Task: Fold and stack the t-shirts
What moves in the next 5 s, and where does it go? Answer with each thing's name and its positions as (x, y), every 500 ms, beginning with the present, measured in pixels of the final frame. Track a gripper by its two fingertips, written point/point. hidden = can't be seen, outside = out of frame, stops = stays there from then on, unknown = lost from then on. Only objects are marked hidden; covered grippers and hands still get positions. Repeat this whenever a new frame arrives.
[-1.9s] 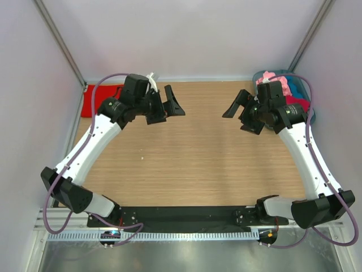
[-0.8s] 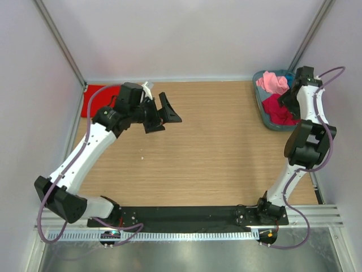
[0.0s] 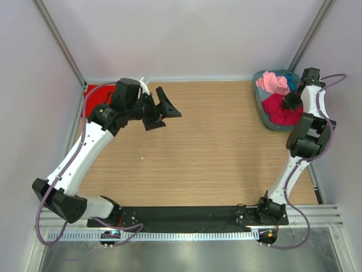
crimson t-shirt: (283, 109) (272, 87) (213, 156) (196, 176) (196, 176) (196, 176) (197, 174) (195, 166) (193, 160) stops
robot's left gripper: (166, 123)/(180, 114) (165, 116)/(178, 105) (157, 134)/(171, 123) (165, 171)/(181, 165) (154, 185)/(169, 179) (161, 187)/(161, 186) (164, 165)/(164, 165) (151, 160)/(151, 160) (146, 162)/(160, 158) (146, 179)/(158, 174) (146, 174)/(156, 170)
robot's right gripper: (282, 107)/(282, 107) (271, 62)/(271, 62) (237, 142)/(239, 144) (231, 163)/(238, 167) (210, 177)/(218, 178) (193, 172)/(204, 172) (205, 166)/(205, 166) (255, 165)/(257, 166) (235, 158)/(243, 161) (224, 163)/(231, 165) (225, 163)/(232, 165)

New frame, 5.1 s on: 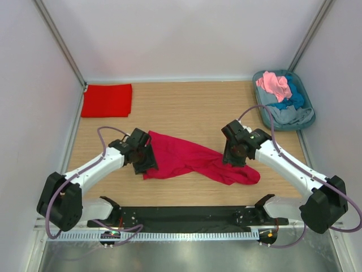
robot's left gripper: (148, 172)/(157, 168) (150, 170)/(160, 166) (153, 170)/(161, 166) (153, 173)/(160, 170) (156, 169)/(164, 164) (157, 171)/(164, 167) (161, 162)/(161, 162) (151, 144)/(151, 144) (151, 145)/(151, 145) (151, 143)/(151, 143) (140, 135)/(140, 135)
robot's right gripper: (225, 163)/(232, 165) (225, 164)/(232, 166) (225, 164)/(233, 166) (225, 164)/(233, 166) (225, 164)/(233, 166) (226, 165)/(233, 167) (227, 166)/(234, 168) (225, 159)/(232, 160) (222, 158)/(229, 158) (232, 158)/(232, 158) (235, 162)/(235, 162)

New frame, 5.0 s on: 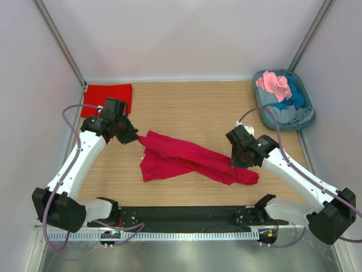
crimson t-shirt: (192, 159) (189, 160) (186, 161) (184, 161) (184, 161) (184, 161) (184, 161) (185, 161) (190, 141) (195, 112) (194, 141)
robot's left gripper: (138, 137)/(138, 137) (122, 145)/(122, 144) (126, 147)/(126, 146) (129, 146)/(129, 146) (132, 147)/(132, 147) (133, 147)/(133, 147) (133, 147)/(133, 147) (133, 146)/(133, 146) (128, 99)/(128, 99) (95, 85)/(95, 85) (100, 77)/(100, 76)
robot's right gripper: (235, 165)/(235, 165) (240, 162)/(242, 162) (233, 155)/(242, 158) (229, 134)/(234, 144) (224, 140)/(227, 149) (228, 151)/(231, 159) (229, 154)/(233, 163) (233, 161)/(233, 161) (260, 99)/(260, 99) (307, 94)/(307, 94) (296, 85)/(296, 85)

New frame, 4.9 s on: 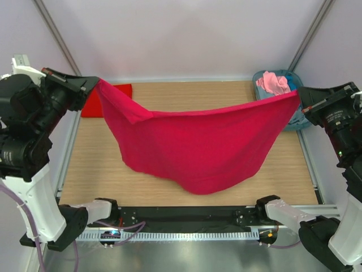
crimson t-shirt: (196, 141) (186, 129) (190, 68) (184, 92) (185, 128) (187, 141) (189, 68) (183, 68) (184, 123) (187, 144) (187, 142)
robot's left gripper: (97, 77)/(97, 77) (110, 58)/(110, 58) (95, 26)/(95, 26) (102, 99)/(102, 98) (114, 168)/(114, 168) (111, 167)/(111, 167) (96, 26)/(96, 25) (87, 38)/(87, 38) (115, 147)/(115, 146) (118, 170)/(118, 170) (116, 162)/(117, 162)
robot's right gripper: (299, 86)/(299, 86) (265, 54)/(265, 54) (280, 24)/(280, 24) (276, 85)/(276, 85) (259, 167)/(259, 167) (263, 169)/(263, 169) (277, 22)/(277, 22) (284, 46)/(284, 46) (263, 147)/(263, 147) (263, 178)/(263, 178) (261, 170)/(261, 170)

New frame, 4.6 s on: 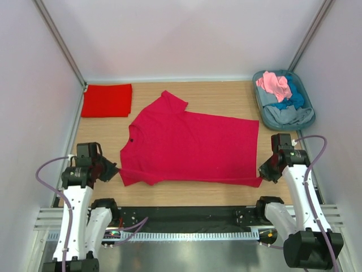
robot's left gripper: (118, 170)/(118, 169) (115, 155)/(115, 155) (124, 147)/(124, 147) (127, 162)/(127, 162) (129, 150)/(130, 150) (131, 149)/(131, 149) (134, 144)/(134, 144) (138, 138)/(138, 138) (137, 136)/(142, 136) (130, 155)/(140, 153) (127, 164)/(139, 161)
robot's right gripper: (262, 177)/(262, 177) (260, 169)/(260, 169) (261, 167)/(261, 167) (272, 168)/(272, 168) (269, 167)/(269, 167) (262, 165)/(262, 165) (262, 166)/(262, 166) (262, 161)/(262, 161) (260, 156)/(265, 159) (259, 167)/(267, 175) (267, 177)/(268, 178)

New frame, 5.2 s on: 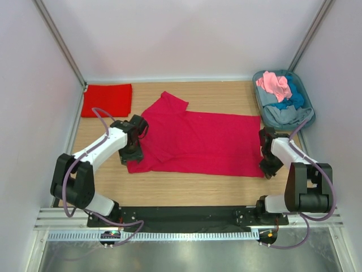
robot's left gripper: (127, 165)/(137, 162) (130, 162)/(134, 161) (144, 147)/(151, 143) (148, 153)/(153, 149) (151, 152)/(152, 151) (147, 149)/(152, 145) (123, 158)/(130, 153) (128, 161)/(129, 161) (117, 170)/(126, 165) (123, 148)/(131, 142) (130, 147)/(137, 141)
robot's right gripper: (269, 178)/(270, 178) (255, 154)/(261, 158) (224, 146)/(230, 149) (225, 147)/(231, 149) (227, 148)/(234, 150) (227, 148)/(233, 150) (193, 154)/(199, 154) (170, 159)/(176, 156) (158, 167)/(162, 163) (162, 161)/(162, 161) (163, 154)/(163, 154)

